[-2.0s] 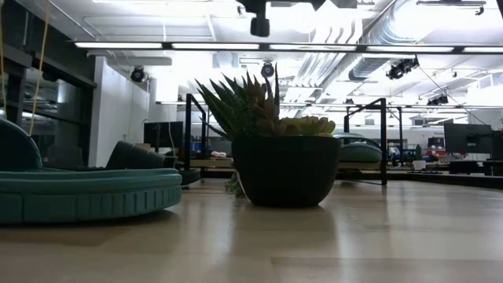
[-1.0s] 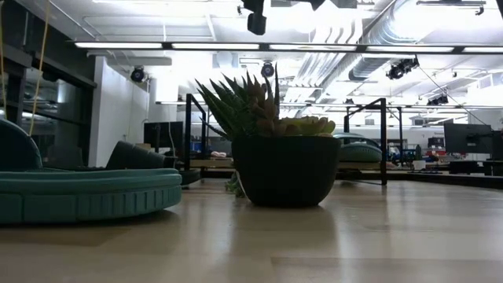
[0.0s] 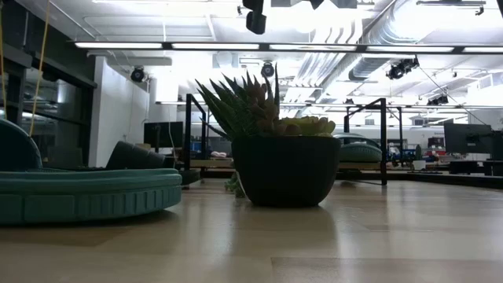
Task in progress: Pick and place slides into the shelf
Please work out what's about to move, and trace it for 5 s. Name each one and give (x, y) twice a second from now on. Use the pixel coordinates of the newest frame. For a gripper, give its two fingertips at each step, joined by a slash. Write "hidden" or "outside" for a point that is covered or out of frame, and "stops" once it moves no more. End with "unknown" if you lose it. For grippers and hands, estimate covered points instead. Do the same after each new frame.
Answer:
green slide sandal: (75, 184) (75, 184) (75, 185) (76, 186) (79, 187) (80, 188) (67, 164) (51, 133) (71, 79) (138, 9) (171, 9)

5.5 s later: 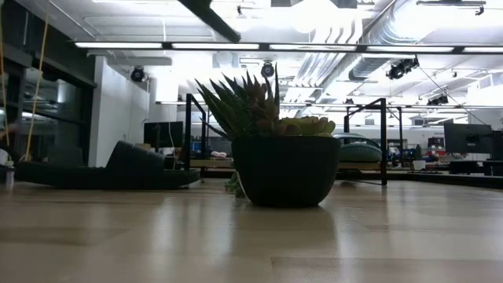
green slide sandal: (203, 9) (225, 17) (245, 40) (266, 63) (282, 86) (289, 106) (291, 117) (292, 127) (293, 136) (295, 141) (298, 145)
robot's left gripper: outside outside (265, 26)/(265, 25) (275, 50)/(275, 50) (286, 64)/(286, 63) (293, 82)/(293, 81) (290, 86)/(291, 86) (302, 103)/(302, 102) (301, 112)/(301, 111) (303, 127)/(303, 126) (305, 127)/(305, 126)

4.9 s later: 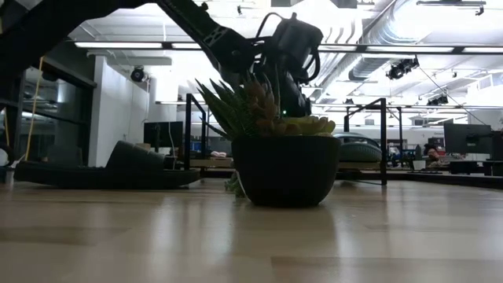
green slide sandal: (297, 145) (301, 145) (306, 146) (319, 144) (325, 147) stops
black-framed wooden shelf: (286, 145) (287, 145) (289, 145) (295, 145) stops
robot's left gripper: (306, 128)/(306, 127) (309, 130)/(309, 127) (315, 140)/(314, 115) (327, 119)/(324, 91) (325, 122)/(326, 96) (326, 138)/(329, 110) (333, 139)/(337, 109) (333, 139)/(337, 110) (337, 138)/(341, 109) (342, 110)/(349, 83) (335, 55)/(345, 26)

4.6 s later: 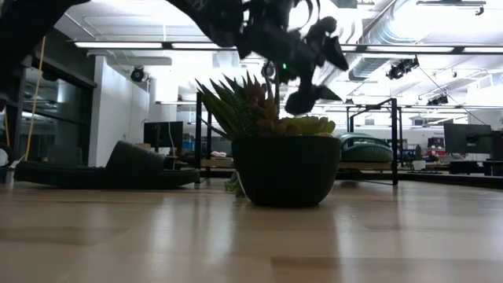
robot's left gripper: (341, 98)/(349, 71) (331, 47)/(342, 16) (297, 19)/outside (259, 3)/outside outside outside outside outside (220, 0)/outside (218, 3)/outside (218, 3)/outside

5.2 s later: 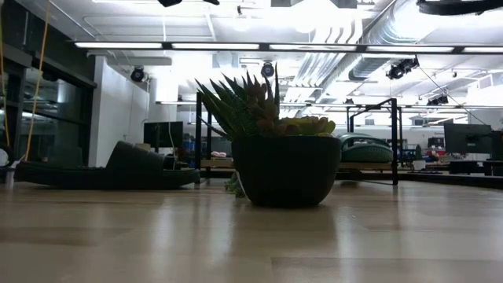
black slide sandal: hidden hidden hidden hidden (454, 129) (362, 60) (279, 19) (291, 12) (304, 5) (299, 2) hidden
robot's left gripper: (218, 3)/outside (218, 2)/outside (218, 3)/outside (217, 4)/outside (214, 8)/outside (212, 10)/outside (204, 17)/outside (205, 4)/outside outside outside outside
robot's right gripper: outside outside outside outside outside (335, 23)/(335, 23) outside outside outside outside outside

